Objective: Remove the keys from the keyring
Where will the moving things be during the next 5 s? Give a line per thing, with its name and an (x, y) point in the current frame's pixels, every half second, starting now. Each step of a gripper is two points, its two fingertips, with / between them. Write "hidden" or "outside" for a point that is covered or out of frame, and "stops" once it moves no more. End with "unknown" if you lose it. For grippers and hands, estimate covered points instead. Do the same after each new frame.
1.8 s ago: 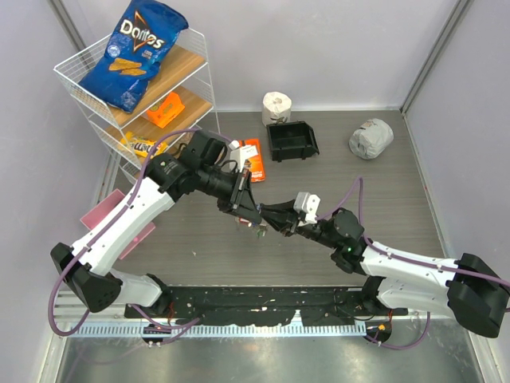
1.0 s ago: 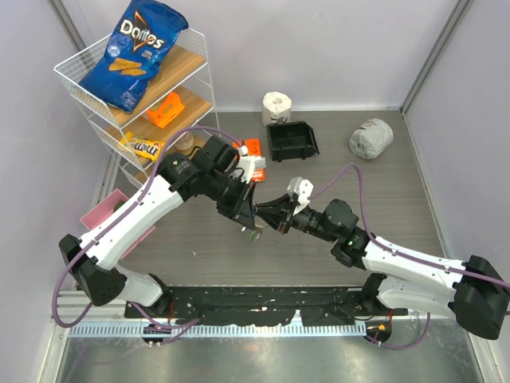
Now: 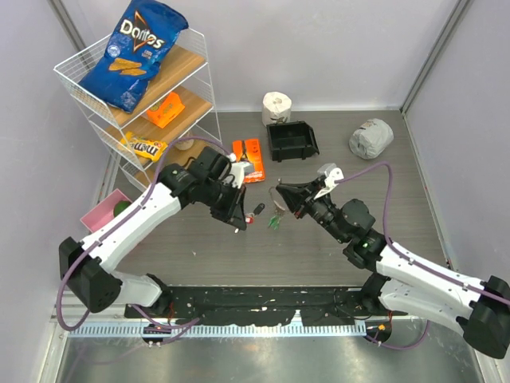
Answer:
large metal keyring: (278, 199) (312, 199) (325, 202) (311, 204) (290, 201) (281, 203) (284, 205) (279, 207) (277, 210) (278, 201) (276, 195)
key with green tag: (273, 221) (307, 221) (326, 217) (311, 220) (287, 218) (278, 223) (275, 230) (268, 231) (271, 227) (270, 224) (273, 218)
key with green tag: (277, 222) (311, 222) (328, 218) (314, 220) (292, 218) (282, 223) (281, 231) (275, 234) (276, 229) (275, 227) (278, 218)
robot's left gripper: (244, 227)/(245, 227) (247, 205)/(248, 205) (252, 198)/(252, 198) (235, 192)/(255, 195) (247, 204)/(262, 220) (269, 192)/(274, 213) (278, 202)/(278, 203) (272, 203)/(272, 203) (270, 208)/(271, 210) (257, 204)/(262, 230) (271, 211)/(273, 224)
robot's right gripper: (278, 186)/(280, 184) (315, 186)/(317, 185) (326, 191)/(328, 190) (311, 194)/(313, 193) (287, 189)/(289, 188) (278, 192)/(279, 190) (280, 192)/(282, 190) (287, 210)/(303, 189) (276, 206)/(276, 205) (281, 197)/(282, 196) (277, 189)/(277, 189)

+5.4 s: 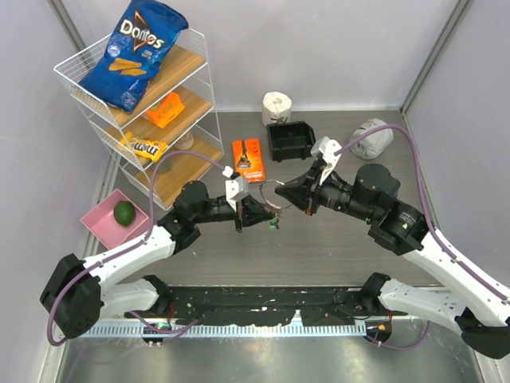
large metal keyring: (276, 195) (265, 213) (262, 223) (253, 233) (238, 229) (241, 224) (241, 223) (241, 222) (251, 225) stops
key with green tag: (273, 223) (256, 233) (271, 232) (252, 248) (223, 238) (231, 233) (229, 229) (224, 230) (260, 242) (261, 244) (239, 237)
key with green tag: (277, 223) (258, 235) (273, 236) (253, 251) (224, 238) (233, 233) (230, 229) (225, 231) (261, 243) (263, 245) (241, 237)
robot's left gripper: (275, 214)/(275, 214) (265, 211)/(265, 211) (256, 212)/(256, 212) (247, 223)/(247, 223) (237, 220)/(238, 221) (239, 214)/(239, 214) (240, 210)/(240, 210) (241, 208)/(241, 209) (242, 210)/(242, 210) (243, 213)/(244, 213) (244, 214)/(244, 214)
robot's right gripper: (277, 188)/(278, 187) (289, 202)/(307, 187) (286, 220)/(298, 201) (265, 235)/(269, 214) (251, 232)/(249, 210) (241, 223)/(239, 207) (240, 224)/(240, 208) (239, 221)/(240, 211) (240, 221)/(240, 212) (241, 221)/(241, 213) (242, 219)/(242, 216)

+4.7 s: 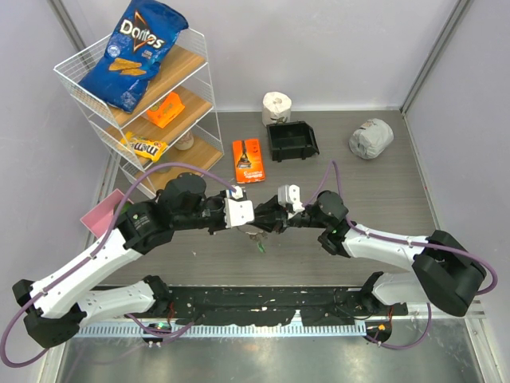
large metal keyring: (252, 226) (251, 222) (254, 217) (258, 214) (259, 215) (262, 218) (266, 220) (262, 198) (296, 183) (299, 182) (311, 176)
key with green tag: (260, 245) (238, 233) (242, 229) (256, 232) (256, 235) (259, 241) (262, 246) hidden (299, 198) (284, 204) (305, 190)
key with green tag: (261, 246) (239, 233) (243, 229) (258, 232) (257, 235) (260, 241) (263, 246) hidden hidden hidden hidden
key with red tag: hidden hidden hidden (244, 220) hidden hidden hidden hidden (243, 220) (233, 218) (232, 218)
robot's left gripper: (244, 214)/(244, 214) (244, 213)/(244, 214) (242, 208)/(242, 208) (242, 203)/(242, 204) (242, 204)/(242, 205) (244, 211)/(244, 212) (251, 224)/(251, 224) (265, 264)/(265, 265) (248, 209)/(248, 209) (221, 187)/(245, 199) (202, 194)/(229, 201)
robot's right gripper: (242, 220)/(242, 215) (243, 218)/(243, 215) (245, 208)/(245, 205) (244, 203)/(245, 201) (243, 204)/(244, 202) (246, 210)/(247, 209) (251, 219)/(252, 217) (257, 186)/(259, 184) (292, 172)/(294, 172) (300, 172)/(302, 172) (316, 166)/(318, 166)

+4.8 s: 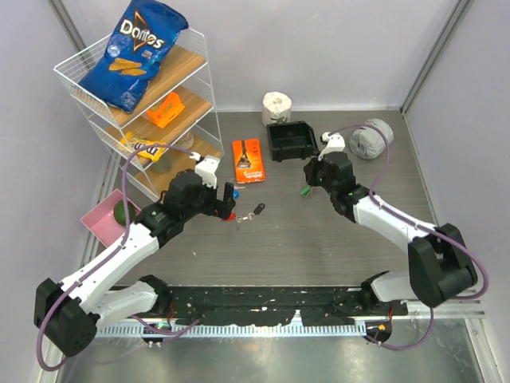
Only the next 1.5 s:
key with green tag: (306, 190) (303, 190) (294, 185) (292, 184)
robot's left gripper: (208, 192)/(234, 201) (204, 199)/(231, 206) (194, 200)/(222, 203) (138, 193)/(172, 188)
robot's right gripper: (307, 168)/(309, 168) (311, 165)/(313, 165) (325, 158)/(351, 164) (364, 167)/(395, 174)

